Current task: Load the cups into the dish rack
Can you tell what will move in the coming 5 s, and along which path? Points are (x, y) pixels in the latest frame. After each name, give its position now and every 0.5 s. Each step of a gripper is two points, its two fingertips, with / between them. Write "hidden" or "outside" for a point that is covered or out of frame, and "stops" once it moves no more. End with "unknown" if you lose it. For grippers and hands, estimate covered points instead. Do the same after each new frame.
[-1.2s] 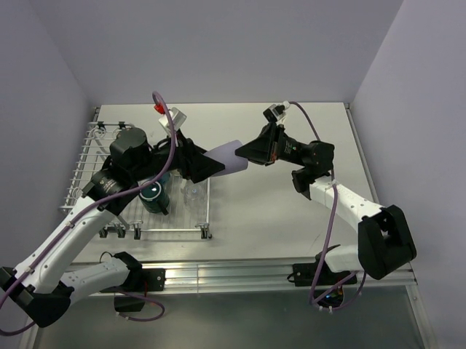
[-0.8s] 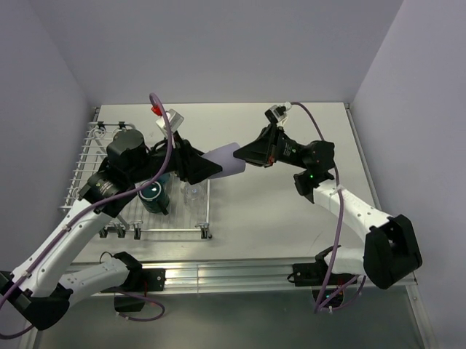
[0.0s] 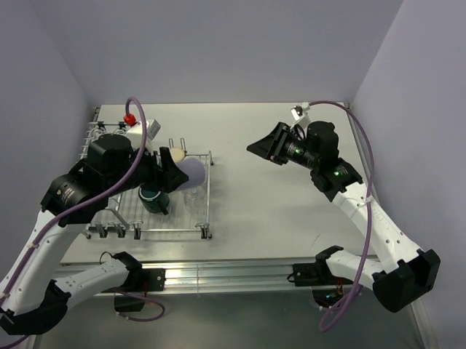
lavender plastic cup: (185, 174) (173, 201) (173, 201) (174, 202) (176, 204) (178, 206) (179, 208) (179, 210) stops
robot's left gripper: (169, 173)/(187, 176) (158, 200)/(177, 203) (163, 200)/(182, 203) (162, 199)/(182, 202) (165, 200)/(184, 204) (167, 202)/(186, 207) (168, 204)/(187, 208) (168, 205)/(187, 209) (167, 206)/(188, 211) (166, 204)/(188, 209) (166, 184)/(191, 187)
robot's right gripper: (248, 147)/(253, 149) (253, 154)/(260, 155) (253, 155)/(260, 156) (254, 155)/(261, 156) (254, 155)/(260, 157) (253, 156)/(260, 157) (253, 157)/(260, 158) stops

